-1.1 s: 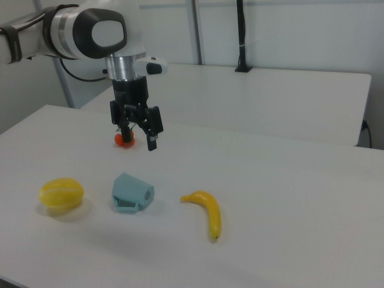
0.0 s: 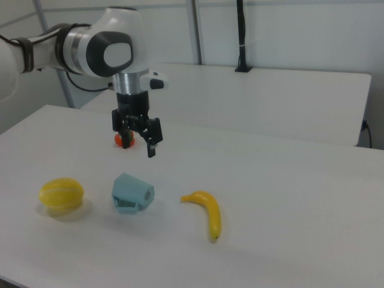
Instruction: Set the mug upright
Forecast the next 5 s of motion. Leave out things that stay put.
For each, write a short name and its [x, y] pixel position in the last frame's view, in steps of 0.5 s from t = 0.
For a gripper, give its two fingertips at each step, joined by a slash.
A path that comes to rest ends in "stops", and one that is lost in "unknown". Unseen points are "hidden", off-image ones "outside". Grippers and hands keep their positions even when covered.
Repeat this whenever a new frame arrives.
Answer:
light blue mug: [133, 193] [133, 193] [133, 193] [134, 193] [139, 191] [150, 184] [155, 179] [156, 174] stops
black robot gripper: [126, 148]/[152, 156] [107, 160]/[129, 161] [105, 169]/[124, 167] [115, 175]/[131, 175] [128, 177]/[142, 178] [144, 173]/[157, 175] [152, 169]/[165, 172] [154, 166]/[167, 170] [152, 158]/[167, 164] [148, 146]/[166, 156] [144, 135]/[165, 148]

